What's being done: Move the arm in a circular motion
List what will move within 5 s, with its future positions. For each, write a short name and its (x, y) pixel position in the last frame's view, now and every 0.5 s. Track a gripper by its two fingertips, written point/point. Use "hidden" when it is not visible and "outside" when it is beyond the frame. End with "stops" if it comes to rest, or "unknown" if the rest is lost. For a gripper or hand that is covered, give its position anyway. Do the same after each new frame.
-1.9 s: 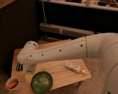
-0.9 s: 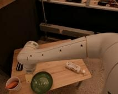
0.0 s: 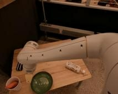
robot's right gripper: (28, 81)/(30, 65) (28, 81)/(30, 65) (28, 78)/(29, 62) (34, 65)/(34, 52) (43, 55)/(43, 44) (55, 54)/(57, 45) (66, 59)/(69, 50) (72, 67)/(76, 55) (66, 73)/(68, 59) (50, 72)/(50, 56) (36, 64)/(34, 49)

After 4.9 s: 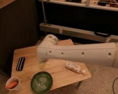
robot's right gripper: (38, 66)/(36, 51) (33, 54)/(30, 42) (40, 48)/(39, 37) (50, 51)/(51, 41) (60, 58)/(63, 49) (64, 68)/(66, 56) (54, 76)/(55, 61) (38, 76)/(35, 60) (27, 65)/(22, 51) (31, 54)/(28, 42) (44, 51)/(45, 41)

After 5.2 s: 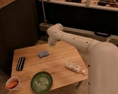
robot's right gripper: (49, 53)/(50, 42) (59, 58)/(63, 47) (63, 68)/(67, 56) (54, 77)/(56, 61) (37, 76)/(35, 59) (30, 64)/(27, 49) (38, 53)/(36, 40) (53, 53)/(54, 42) (63, 59)/(65, 48) (65, 70)/(66, 57) (53, 75)/(50, 60)

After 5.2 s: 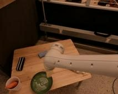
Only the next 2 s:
robot's right gripper: (46, 75)/(42, 60) (30, 68)/(22, 54) (25, 54)/(19, 41) (35, 48)/(32, 37) (50, 52)/(51, 43)

